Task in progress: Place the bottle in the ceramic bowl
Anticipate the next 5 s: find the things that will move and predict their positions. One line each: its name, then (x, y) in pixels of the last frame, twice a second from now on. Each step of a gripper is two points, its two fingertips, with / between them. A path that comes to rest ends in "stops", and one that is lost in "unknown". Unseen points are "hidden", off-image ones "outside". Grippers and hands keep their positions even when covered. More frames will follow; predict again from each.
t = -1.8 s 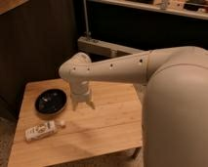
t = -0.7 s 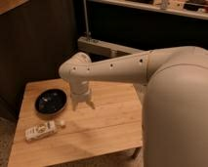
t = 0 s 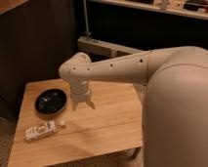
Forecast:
robot's right gripper: (72, 108)/(93, 106) (72, 109)/(92, 106) (66, 112)/(84, 101) (64, 115)/(77, 100) (58, 119)/(70, 103) (49, 131)/(55, 113) (48, 132)/(51, 114) (47, 133)/(49, 114) (47, 133)/(48, 115) (49, 137)/(46, 119) (48, 137)/(44, 119)

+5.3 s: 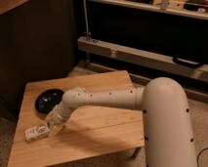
white-labelled plastic bottle: (44, 130) (44, 130) (44, 133) (44, 133) (43, 131) (42, 126) (43, 120) (50, 109) (52, 104) (51, 104) (50, 103)
robot's right gripper: (48, 136)/(44, 119) (47, 138)/(43, 120) (49, 140)/(44, 123) (49, 140)/(45, 124) (49, 134)/(48, 129) (49, 129)/(48, 128) (48, 118)/(48, 117) (55, 107)/(55, 106) (57, 102)/(56, 101) (57, 102)/(57, 101) (54, 101)/(54, 100)

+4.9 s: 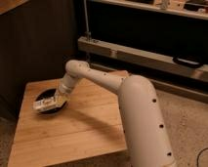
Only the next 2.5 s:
robot's right gripper: (54, 101)/(54, 100) (54, 101)/(53, 100) (56, 103)/(55, 99) (56, 108)/(54, 94) (56, 109)/(54, 92) (56, 109)/(54, 92)

